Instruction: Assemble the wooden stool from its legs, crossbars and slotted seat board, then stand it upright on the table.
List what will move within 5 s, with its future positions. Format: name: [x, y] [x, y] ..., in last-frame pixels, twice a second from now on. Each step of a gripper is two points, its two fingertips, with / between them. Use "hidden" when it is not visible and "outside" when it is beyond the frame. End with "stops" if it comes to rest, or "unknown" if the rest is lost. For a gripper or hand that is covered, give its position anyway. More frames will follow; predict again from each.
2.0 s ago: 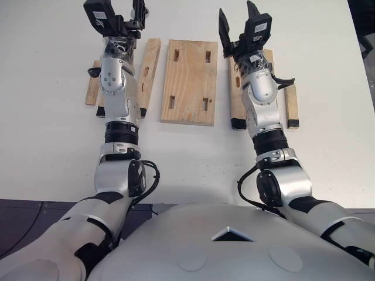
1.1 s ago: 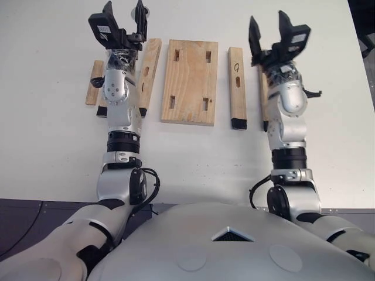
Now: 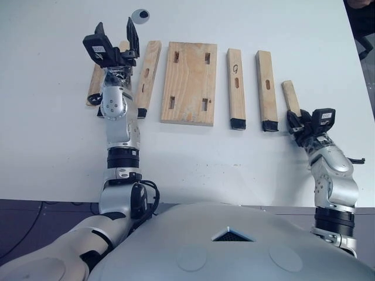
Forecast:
short wooden crossbar with black tape: [292, 103] [260, 11] [210, 25] [208, 27] [147, 28] [95, 40] [98, 49] [102, 54] stops
left gripper: [101, 22]/[129, 17] [178, 0]/[207, 0] [189, 0]/[200, 0] [185, 1]/[195, 0] [128, 8]/[135, 4] [81, 25]/[85, 21] [85, 34]/[90, 30] [92, 41]/[98, 38] [97, 43]/[103, 40] [107, 73]/[119, 72] [101, 84]/[122, 91]
right gripper: [288, 110]/[301, 109] [253, 20]/[269, 6] [214, 46]/[228, 29] [213, 48]/[226, 32] [217, 55]/[233, 37] [219, 64]/[236, 46] [219, 66]/[235, 48] [216, 70]/[232, 52] [213, 73]/[229, 54] [210, 73]/[225, 55] [206, 72]/[221, 54]

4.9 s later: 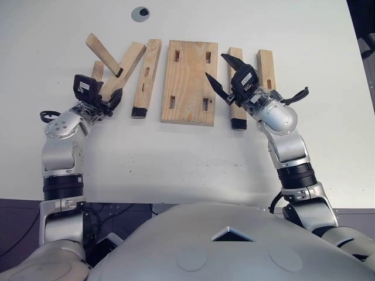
short wooden crossbar with black tape: [104, 55] [103, 54] [142, 30] [182, 5] [200, 2] [187, 13] [205, 22] [199, 50] [189, 63] [183, 73] [181, 75]
wooden leg with black tape: [120, 76] [119, 77] [158, 58] [197, 40] [214, 39] [219, 44] [244, 41] [244, 53] [235, 60] [231, 67] [228, 69]
left gripper: [101, 83]/[122, 89] [100, 90]/[123, 100] [140, 76]/[157, 80] [181, 61]/[191, 61] [194, 62]/[203, 63] [184, 70]/[190, 69] [144, 54]/[151, 53] [124, 38]/[131, 35] [122, 39]/[129, 37] [122, 40]/[128, 38] [123, 42]/[129, 40]
right gripper: [206, 72]/[221, 54] [205, 71]/[221, 53] [218, 39]/[224, 31] [230, 6]/[227, 8] [229, 3]/[225, 4] [218, 26]/[220, 26] [231, 42]/[238, 32] [226, 67]/[232, 50] [216, 79]/[222, 58] [211, 89]/[216, 66] [210, 91]/[214, 68]

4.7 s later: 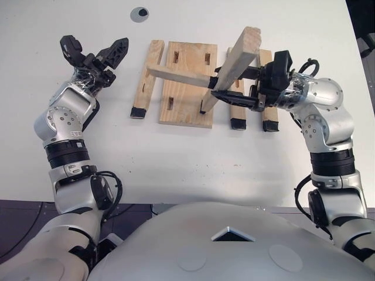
slotted wooden seat board: [189, 84] [187, 82] [186, 80] [185, 78] [183, 82] [188, 96] [189, 100] stops
short wooden crossbar with black tape: [182, 77] [180, 75] [179, 72] [178, 70] [176, 81] [185, 102] [184, 109] stops
wooden leg with black tape: [230, 70] [227, 68] [224, 65] [220, 62] [219, 73] [230, 93] [231, 103] stops
wooden leg marked 9: [237, 88] [237, 88] [237, 88] [237, 88] [237, 88] [237, 88] [237, 88] [237, 88] [238, 88] [237, 70] [230, 31]
left gripper: [122, 40]/[128, 38] [124, 44]/[130, 41] [126, 47]/[132, 45] [128, 50]/[134, 48] [128, 52]/[135, 50] [130, 54]/[137, 51] [124, 63]/[136, 58] [119, 50]/[141, 51] [114, 41]/[142, 43] [117, 34]/[144, 35] [138, 20]/[163, 21]
right gripper: [211, 93]/[215, 70] [209, 90]/[213, 68] [207, 87]/[211, 65] [205, 84]/[209, 63] [204, 94]/[206, 74] [220, 114]/[220, 92] [239, 121]/[245, 93] [234, 117]/[243, 96] [233, 112]/[243, 99] [233, 93]/[245, 85] [225, 53]/[243, 47]

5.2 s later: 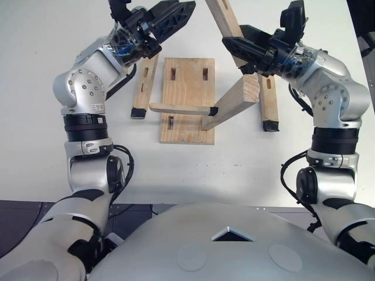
slotted wooden seat board: [189, 100] [189, 100] [189, 100] [189, 100] [189, 100] [190, 100] [192, 99] [193, 99] [196, 98] [199, 98] [202, 93]
short wooden crossbar with black tape: [184, 109] [184, 109] [184, 109] [184, 109] [184, 109] [186, 108] [188, 107] [190, 107] [195, 107] [200, 106] [203, 98]
wooden leg with black tape: [231, 103] [231, 103] [231, 103] [231, 103] [231, 103] [233, 102] [235, 101] [237, 100] [242, 100] [246, 99] [248, 91]
wooden leg marked 9: [226, 20] [210, 29] [184, 39] [158, 49] [132, 59] [132, 70] [131, 82] [135, 92] [147, 93] [157, 94] [160, 85]
left gripper: [179, 0]/[196, 3] [196, 0]/[207, 0] [179, 18]/[188, 22] [162, 37]/[169, 45] [145, 55]/[149, 67] [147, 67]/[151, 83] [149, 78]/[152, 99] [155, 90]/[156, 112] [165, 91]/[166, 113] [174, 92]/[174, 114] [175, 90]/[179, 110]
right gripper: [222, 39]/[239, 26] [208, 49]/[220, 34] [211, 47]/[221, 35] [213, 46]/[222, 37] [216, 45]/[223, 38] [218, 45]/[227, 36] [220, 44]/[230, 35] [221, 46]/[233, 35] [221, 47]/[233, 37] [221, 48]/[232, 38] [226, 49]/[238, 39]

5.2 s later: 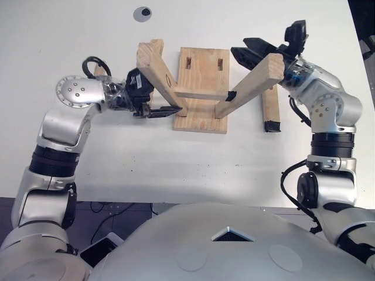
slotted wooden seat board: [203, 90] [203, 90] [197, 106] [192, 123] [190, 130] [190, 130] [190, 130] [190, 130] [190, 130] [190, 128] [193, 121]
short wooden crossbar with black tape: [205, 94] [205, 94] [215, 91] [224, 89] [228, 88] [228, 88] [228, 88] [228, 88] [228, 88] [224, 84] [206, 65]
wooden leg with black tape: [250, 87] [250, 87] [254, 94] [258, 102] [260, 105] [260, 105] [260, 105] [260, 105] [260, 105] [249, 98] [195, 64]
wooden leg marked 9: [162, 80] [162, 80] [184, 65] [205, 51] [214, 46] [214, 46] [214, 46] [214, 46] [214, 46] [215, 44] [223, 39]
wooden leg marked 1: [146, 78] [146, 78] [110, 88] [74, 97] [59, 101] [59, 101] [60, 101] [68, 99] [96, 93] [109, 92] [107, 92]
short plain wooden crossbar: [95, 83] [95, 83] hidden hidden hidden hidden hidden [39, 96] [81, 74] [97, 70] [97, 72]
left gripper: [176, 90]/[182, 108] [150, 87]/[158, 115] [167, 83]/[177, 110] [184, 79]/[196, 105] [175, 72]/[190, 95] outside outside [35, 96]/[49, 88] [80, 75]/[97, 70] [104, 73]/[123, 74] [134, 87]/[148, 100]
right gripper: [231, 49]/[243, 40] [272, 87]/[287, 67] [258, 84]/[275, 66] [244, 80]/[263, 64] [245, 80]/[265, 67] [250, 89]/[270, 77] [249, 93]/[267, 81] [248, 93]/[267, 81] [247, 89]/[266, 77] [244, 89]/[262, 77] [231, 101]/[247, 87]

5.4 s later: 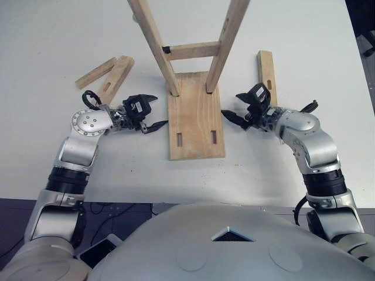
short plain wooden crossbar: [96, 73] [96, 73] [96, 73] [98, 73] hidden hidden hidden hidden hidden hidden [294, 65]
left gripper: [158, 98]/[168, 121] [102, 46]/[127, 67] [80, 77]/[101, 85] [84, 85]/[96, 90] outside [144, 0]/[179, 0] [153, 0]/[196, 0] [152, 0]/[204, 0] outside outside outside
right gripper: [221, 111]/[236, 95] [233, 81]/[252, 67] [232, 83]/[250, 69] [231, 84]/[250, 71] [251, 35]/[267, 29] outside outside outside outside outside [307, 45]/[317, 49]

